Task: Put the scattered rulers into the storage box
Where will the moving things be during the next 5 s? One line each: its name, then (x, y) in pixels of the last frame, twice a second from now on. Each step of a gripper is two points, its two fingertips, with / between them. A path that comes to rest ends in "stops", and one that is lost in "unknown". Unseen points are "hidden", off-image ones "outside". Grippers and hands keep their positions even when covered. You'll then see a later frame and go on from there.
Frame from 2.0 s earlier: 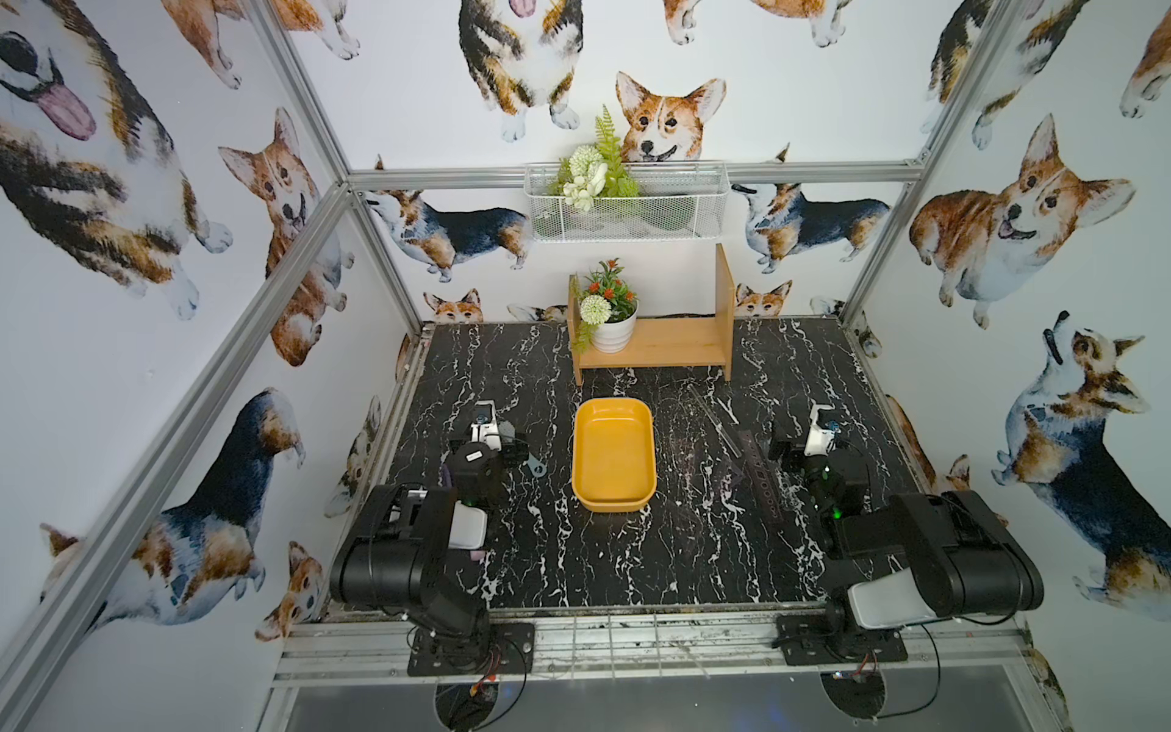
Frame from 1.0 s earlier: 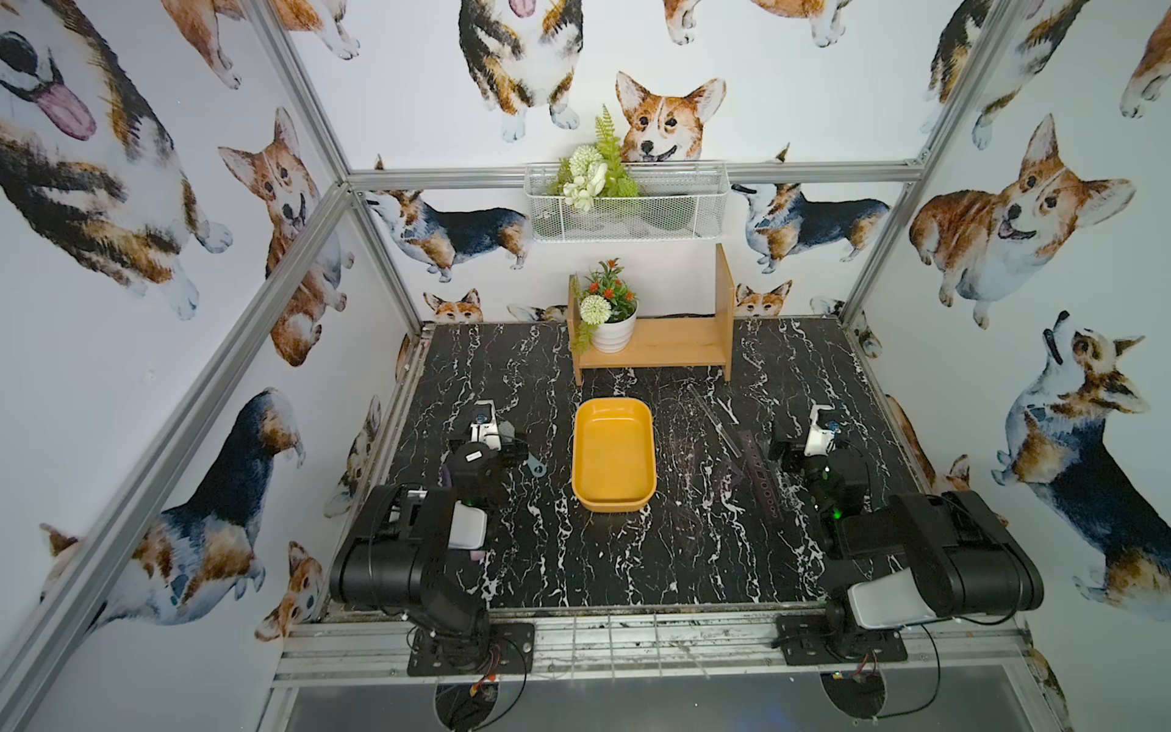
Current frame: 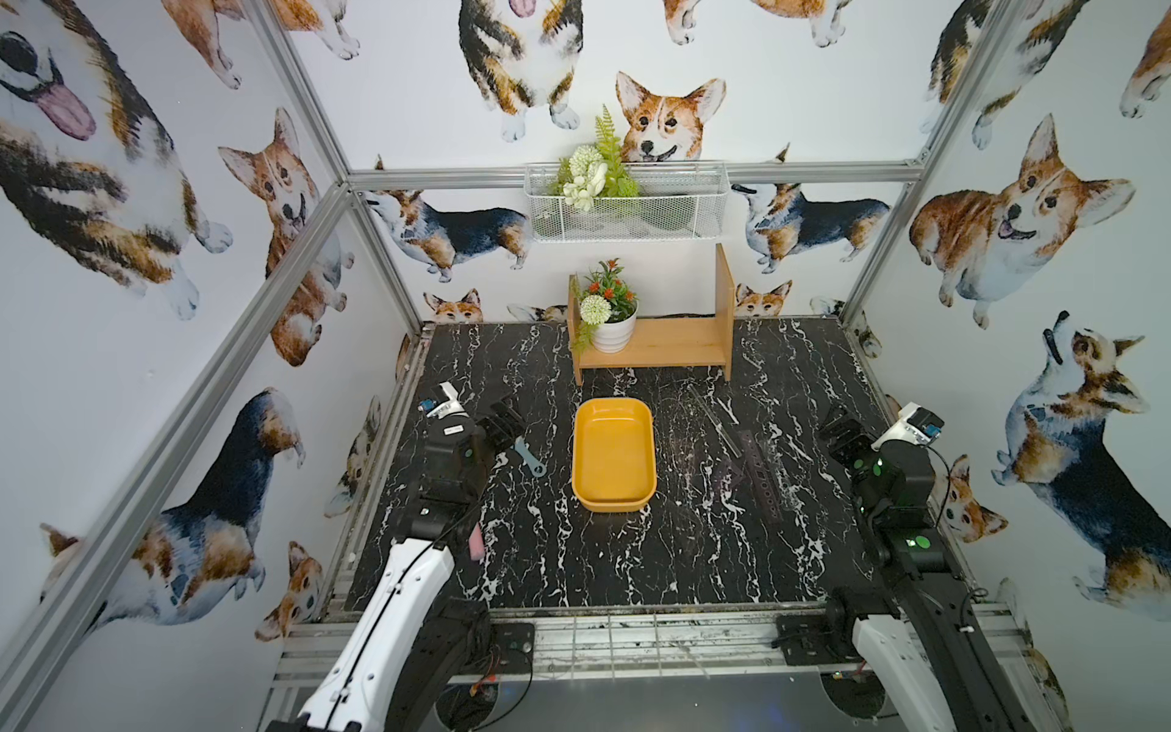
thin steel ruler: (715, 421) (715, 421) (715, 421) (715, 421) (715, 421) (715, 421) (715, 421) (714, 419) (704, 411) (683, 416) (661, 421)
left gripper: (505, 401)/(521, 425) (532, 425)/(547, 450) (611, 443)/(605, 469) (625, 458)/(618, 486) (615, 473)/(606, 502) (611, 476)/(602, 505) (611, 476)/(602, 505) (611, 473)/(602, 503) (612, 466)/(604, 495) (618, 443)/(610, 473) (625, 428)/(614, 456)
right gripper: (818, 434)/(834, 406) (787, 452)/(800, 425) (749, 455)/(752, 428) (735, 466)/(735, 438) (720, 441)/(722, 418) (713, 434)/(721, 418) (713, 431)/(719, 423) (713, 429)/(716, 424) (704, 424)/(706, 419) (687, 433)/(688, 428) (666, 441)/(666, 437)

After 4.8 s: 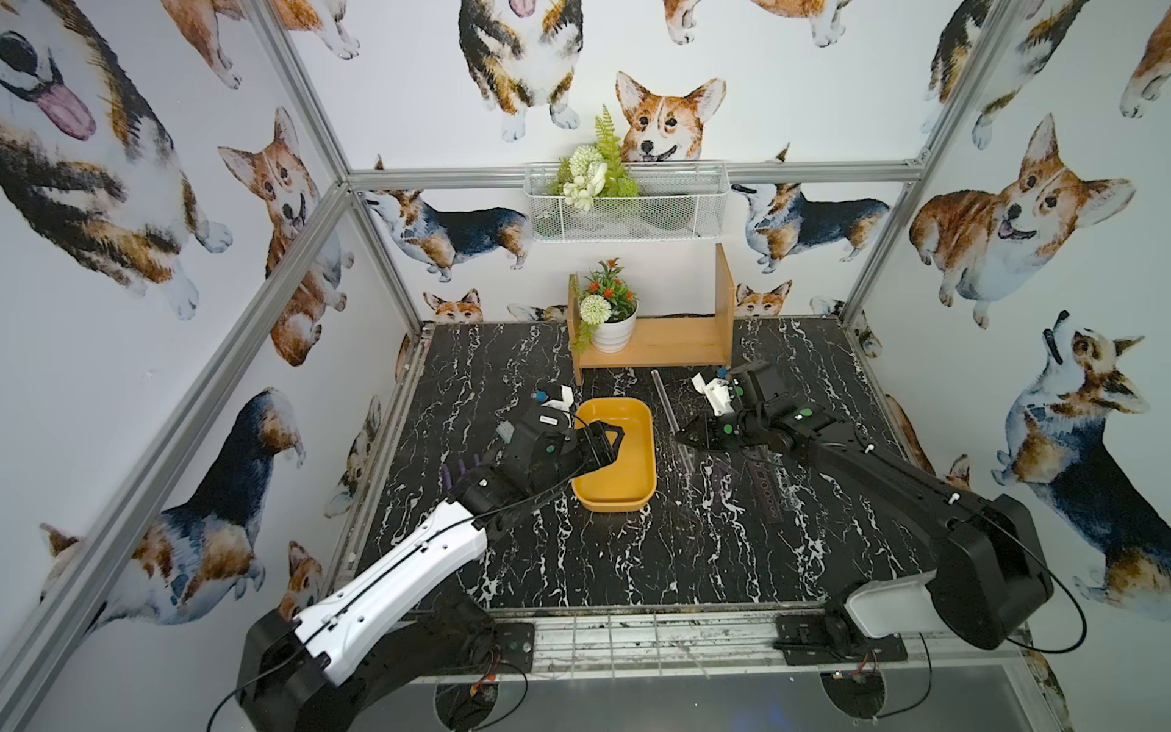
thin steel ruler: (671, 419) (646, 425) (632, 429) (623, 432) (620, 431) (617, 430) (615, 437) (615, 448) (616, 456) stops
left gripper: (622, 430)/(613, 459) (629, 425)/(617, 452) (625, 418)/(612, 443) (621, 413)/(610, 434) (620, 412)/(613, 426) (619, 410)/(616, 417) (616, 420)/(614, 425) (616, 432)/(613, 438) (618, 436)/(609, 444) (628, 428)/(611, 443) (646, 438)/(629, 456)
right gripper: (677, 439)/(677, 434) (650, 445)/(650, 441) (637, 448)/(637, 443) (637, 446)/(638, 439) (656, 436)/(658, 424) (675, 427)/(678, 409) (696, 437)/(700, 417) (710, 445)/(713, 425) (717, 448)/(721, 428) (725, 456)/(728, 435) (738, 465)/(740, 442)

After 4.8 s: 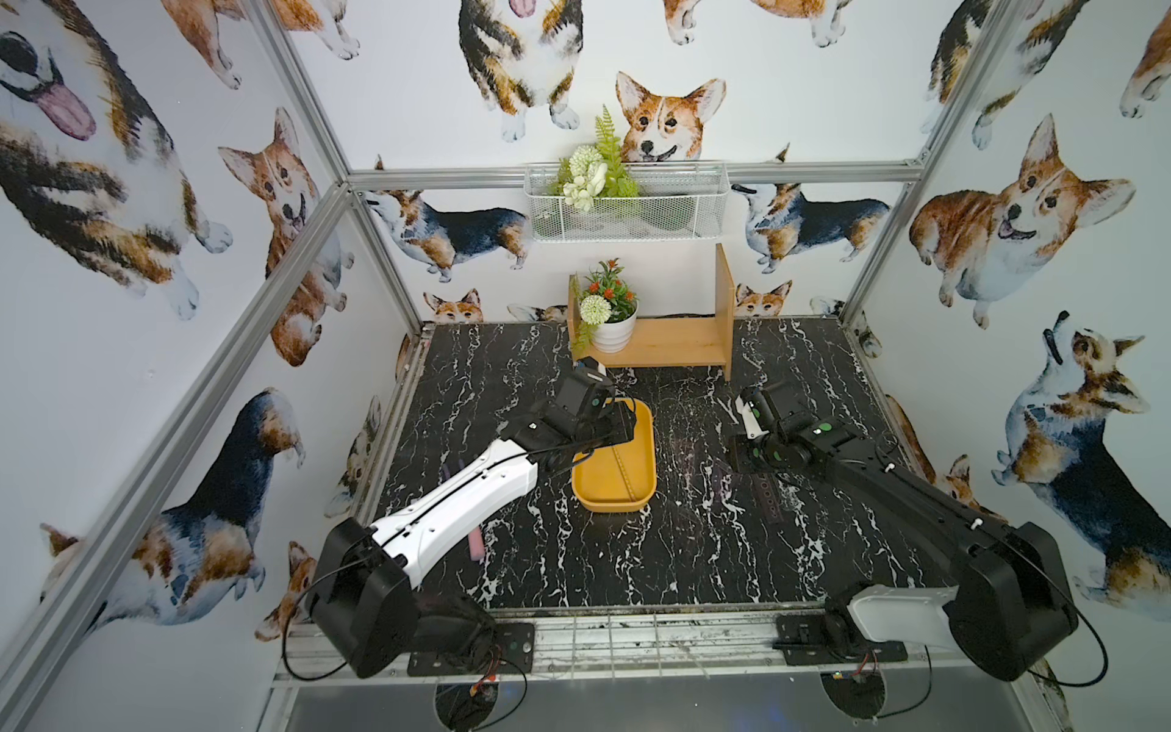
translucent pink ruler: (759, 476) (759, 476) (759, 476) (759, 476) (759, 476) (761, 474) (763, 471) (760, 465) (756, 450) (728, 439) (693, 434)
left gripper: (635, 425)/(617, 443) (660, 454)/(646, 473) (673, 463)/(666, 490) (673, 463)/(666, 490) (673, 463)/(666, 490) (673, 463)/(666, 490) (674, 463)/(666, 490) (677, 460)/(669, 490) (684, 456)/(675, 485) (657, 426)/(650, 454) (651, 414)/(639, 441)
right gripper: (730, 461)/(732, 439) (748, 470)/(749, 445) (753, 474)/(754, 449) (750, 476)/(754, 452) (748, 478)/(759, 459) (754, 478)/(763, 465) (759, 475)/(764, 470) (757, 472)/(762, 466) (752, 459)/(754, 454) (723, 447)/(725, 441) (688, 443)/(690, 437)

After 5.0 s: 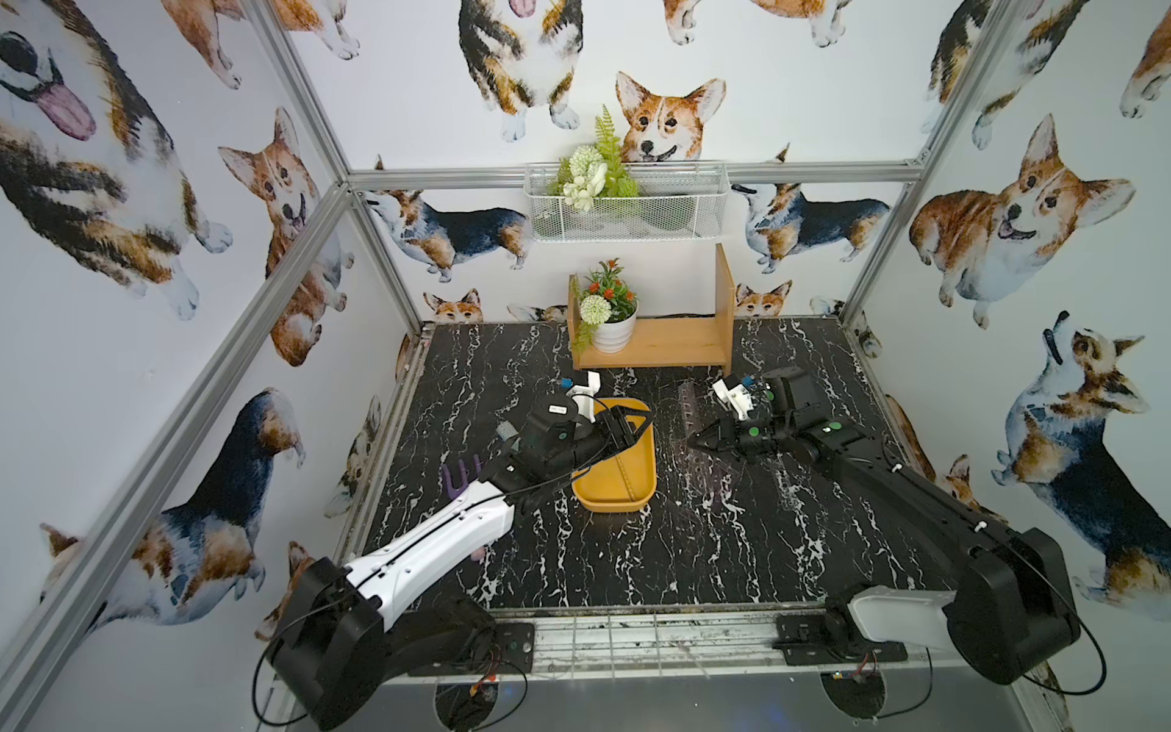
translucent pink ruler: (693, 434) (672, 431) (659, 430) (654, 432) (646, 432) (630, 434) (625, 438) (618, 445) (615, 450) stops
left gripper: (651, 414)/(639, 441) (653, 414)/(639, 436) (652, 414)/(637, 434) (651, 414)/(641, 426) (644, 414)/(640, 419) (628, 415)/(625, 421) (621, 415)/(619, 421) (614, 422)/(613, 428) (613, 428)/(609, 434) (613, 419)/(600, 436) (622, 421)/(608, 437)
right gripper: (688, 443)/(690, 437) (667, 441)/(668, 437) (655, 442)/(655, 437) (652, 443)/(653, 436) (656, 437)/(660, 423) (672, 437)/(677, 419) (683, 446)/(688, 426) (689, 454)/(695, 434) (701, 463)/(704, 441) (708, 478)/(710, 454) (726, 470)/(728, 447)

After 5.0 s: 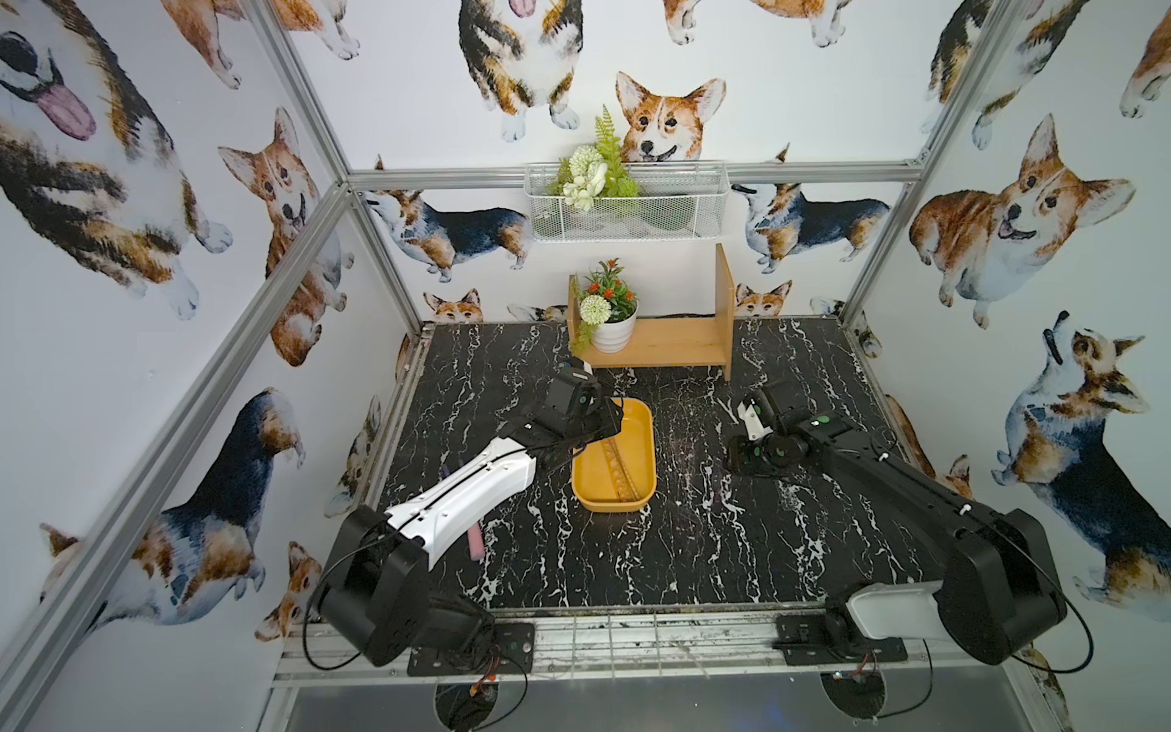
clear stencil ruler: (778, 476) (778, 476) (778, 476) (778, 476) (778, 476) (777, 475) (775, 472) (771, 466) (764, 459) (748, 453) (721, 449)
left gripper: (622, 421)/(608, 437) (651, 433)/(636, 453) (676, 443)/(666, 468) (688, 449)/(679, 476) (692, 450)/(682, 478) (692, 450)/(682, 478) (692, 450)/(682, 478) (692, 449)/(683, 477) (693, 447)/(684, 474) (691, 439)/(681, 467) (678, 433)/(668, 459)
right gripper: (726, 470)/(728, 447) (748, 465)/(750, 440) (758, 466)/(760, 441) (758, 469)/(761, 444) (756, 473)/(764, 450) (759, 475)/(769, 457) (764, 473)/(771, 463) (765, 469)/(769, 463) (760, 466)/(763, 460) (743, 460)/(745, 455) (714, 455)/(716, 449)

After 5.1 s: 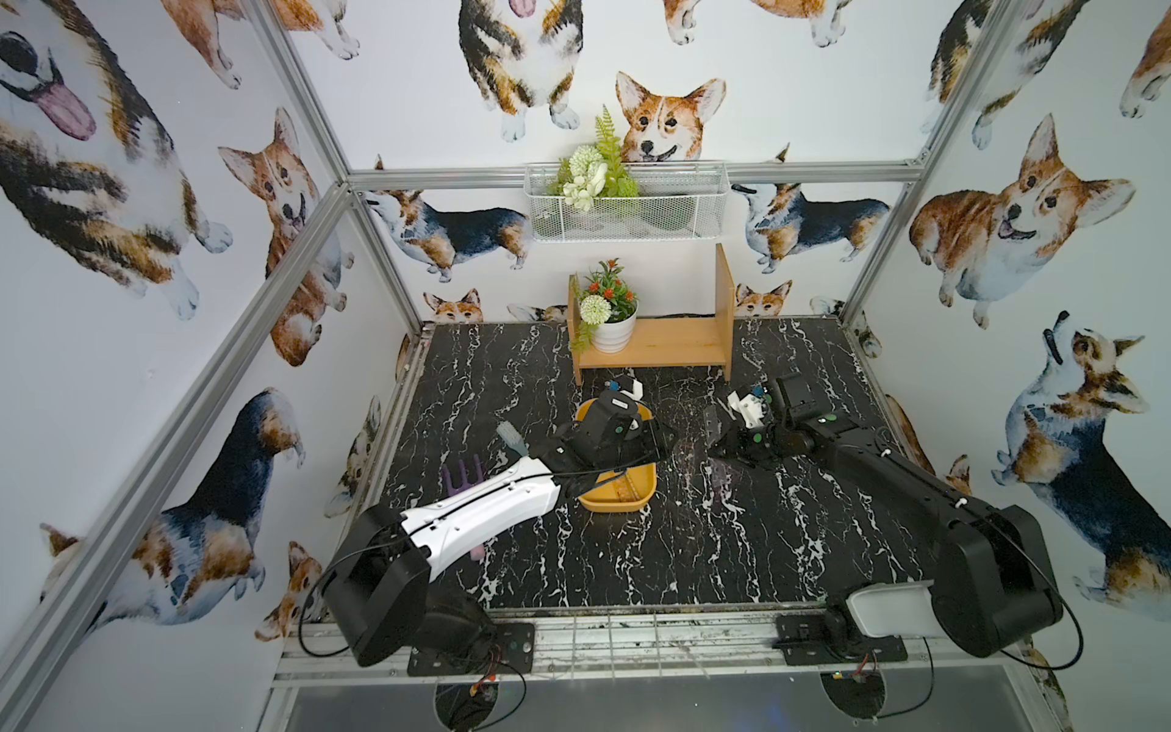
clear stencil ruler: (715, 448) (682, 447) (653, 447) (638, 448) (632, 447) (630, 445) (628, 442) (626, 443) (622, 448) (621, 454) (628, 456)
left gripper: (675, 432)/(664, 457) (653, 425)/(640, 448) (648, 428)/(633, 450) (642, 424)/(628, 444) (636, 423)/(629, 433) (632, 420)/(628, 426) (629, 416)/(627, 422) (626, 415)/(623, 421) (623, 418)/(618, 426) (626, 420)/(613, 435) (628, 415)/(611, 434)
right gripper: (708, 454)/(710, 448) (677, 456)/(679, 450) (650, 457)/(650, 452) (634, 459)/(636, 454) (630, 459)/(632, 451) (640, 457)/(642, 445) (653, 455)/(656, 439) (669, 459)/(672, 440) (689, 472)/(691, 450) (696, 482)/(698, 458) (699, 485)/(701, 461)

